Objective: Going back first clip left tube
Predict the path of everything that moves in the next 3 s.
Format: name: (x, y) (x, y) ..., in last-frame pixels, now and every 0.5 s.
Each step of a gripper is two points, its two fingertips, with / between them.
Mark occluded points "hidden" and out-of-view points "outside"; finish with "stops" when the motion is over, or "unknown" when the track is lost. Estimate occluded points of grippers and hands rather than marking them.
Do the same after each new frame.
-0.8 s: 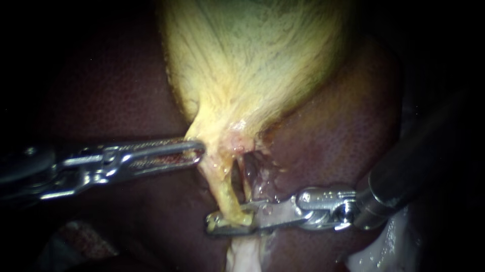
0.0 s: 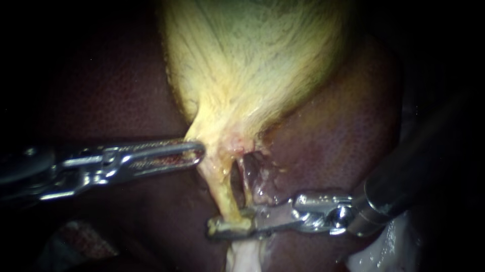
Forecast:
thick yellowish tube (cystic duct): (224, 193) (223, 192) (222, 190) (221, 189) (220, 189) (221, 187) (236, 186)
left gripper: (204, 149)/(202, 157) (203, 150)/(202, 158) (203, 150)/(202, 159) (201, 149)/(199, 158) (200, 148)/(199, 156) (202, 145)/(201, 153) (225, 144)/(224, 152)
right gripper: (208, 224)/(208, 235) (212, 206)/(212, 234) (215, 188)/(216, 233) (244, 181)/(246, 226) (273, 168)/(275, 217) (285, 159)/(287, 209) (289, 160)/(291, 211)

